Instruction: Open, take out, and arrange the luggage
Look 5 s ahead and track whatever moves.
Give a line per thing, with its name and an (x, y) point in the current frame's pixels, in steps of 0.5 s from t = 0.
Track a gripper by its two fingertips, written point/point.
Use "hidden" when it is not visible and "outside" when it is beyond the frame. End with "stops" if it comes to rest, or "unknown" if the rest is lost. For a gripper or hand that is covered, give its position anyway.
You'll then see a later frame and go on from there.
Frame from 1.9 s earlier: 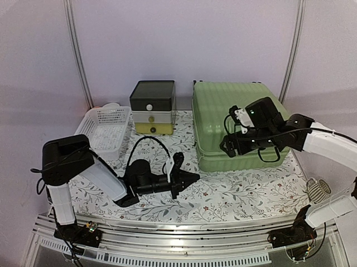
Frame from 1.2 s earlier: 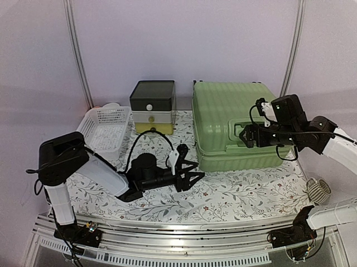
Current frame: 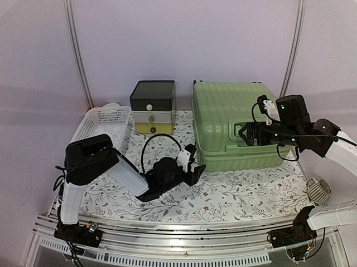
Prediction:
robot's left gripper: (194, 160)/(205, 166) (200, 158)/(204, 160) (204, 161)/(204, 161) (215, 163)/(215, 163) (225, 163)/(225, 163) stops
robot's right gripper: (240, 132)/(260, 131) (238, 133)/(259, 131) (235, 141)/(255, 138) (232, 148)/(250, 144) (230, 148)/(244, 145) (232, 144)/(249, 141) (265, 134)/(284, 138) (266, 135)/(282, 143) (267, 134)/(283, 142) (270, 135)/(284, 143) (272, 137)/(284, 143)

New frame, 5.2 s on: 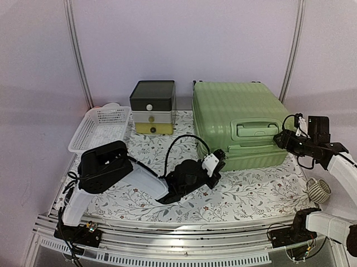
green hard-shell suitcase: (242, 126) (239, 126) (237, 126) (229, 127) (223, 129) stops
robot's left gripper: (224, 165)/(224, 165) (224, 165)/(224, 165) (227, 163)/(227, 163) (242, 172)/(242, 172) (245, 175)/(246, 178) (243, 185)/(250, 200) (222, 169)/(242, 187) (200, 175)/(221, 190) (203, 170)/(223, 176) (195, 160)/(211, 159) (198, 157)/(211, 155)
robot's right gripper: (275, 138)/(285, 143) (273, 142)/(281, 146) (267, 143)/(274, 146) (243, 158)/(249, 160) (246, 160)/(255, 162) (250, 161)/(260, 164) (257, 159)/(268, 163) (260, 155)/(276, 165) (251, 165)/(265, 171) (244, 163)/(257, 169) (249, 173)/(258, 176)

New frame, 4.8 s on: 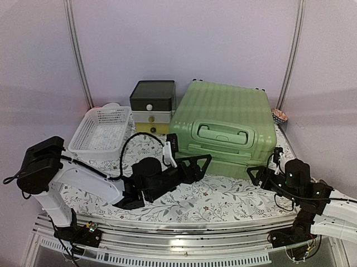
robot's left gripper: (196, 157)/(210, 156) (203, 156)/(215, 150) (201, 161)/(211, 152) (200, 162)/(211, 153) (199, 164)/(210, 155) (199, 164)/(210, 156) (199, 165)/(209, 156) (199, 165)/(209, 156) (203, 168)/(212, 159) (204, 163)/(211, 154) (205, 157)/(212, 146)
robot's right gripper: (248, 170)/(260, 174) (245, 176)/(254, 178) (243, 167)/(251, 168) (245, 166)/(254, 167) (244, 167)/(252, 168) (244, 166)/(252, 167) (249, 166)/(250, 166) (257, 169)/(258, 169) stops

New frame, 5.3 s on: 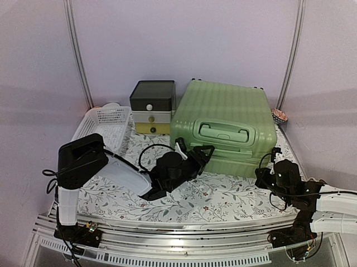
green hard-shell suitcase: (224, 127) (224, 127) (219, 129) (212, 131) (206, 133) (203, 136) (201, 137) (200, 138) (199, 139) (197, 140) (196, 140)
robot's left gripper: (207, 155)/(212, 146) (210, 150)/(212, 146) (199, 151)/(201, 147) (190, 152)/(192, 149) (179, 156)/(181, 152) (171, 158)/(173, 155) (167, 159)/(169, 156) (161, 159)/(164, 156) (159, 160)/(162, 156) (155, 159)/(157, 156) (152, 159)/(155, 156)
robot's right gripper: (257, 170)/(257, 170) (257, 170)/(257, 170) (253, 173)/(254, 173) (255, 174)/(255, 175) (254, 174)/(255, 174) (252, 174)/(253, 174) (250, 174)/(255, 174) (246, 169)/(260, 168) (244, 166)/(263, 165) (242, 165)/(258, 162) (238, 167)/(253, 162)

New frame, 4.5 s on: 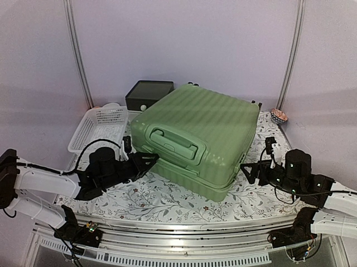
robot's left gripper: (154, 159)/(157, 156) (152, 159)/(155, 156) (151, 159)/(153, 155) (148, 158)/(150, 155) (127, 154)/(127, 154) (124, 154)/(124, 154) (124, 156)/(124, 156) (123, 156)/(123, 156) (124, 157)/(126, 155) (137, 167)/(141, 162) (145, 171)/(150, 165)
robot's right gripper: (242, 165)/(258, 162) (238, 167)/(253, 162) (232, 186)/(242, 176) (231, 187)/(239, 179) (228, 193)/(234, 184) (227, 192)/(233, 184) (227, 192)/(232, 185) (228, 193)/(232, 188) (223, 192)/(225, 186) (223, 190)/(223, 189) (225, 189)/(225, 189)

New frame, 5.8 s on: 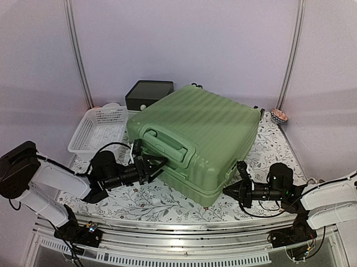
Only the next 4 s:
green hard-shell suitcase: (194, 142) (193, 142) (185, 146) (181, 148) (178, 149) stops
robot's left gripper: (165, 167)/(167, 160) (162, 165)/(163, 161) (144, 168)/(145, 164) (129, 170)/(130, 166) (126, 171)/(128, 167) stops
robot's right gripper: (224, 190)/(224, 190) (226, 188)/(226, 188) (229, 179)/(229, 179) (239, 169)/(240, 169) (261, 156)/(262, 156) (243, 167)/(250, 164) (234, 172)/(240, 167) (236, 165)/(236, 165) (247, 156)/(248, 156)

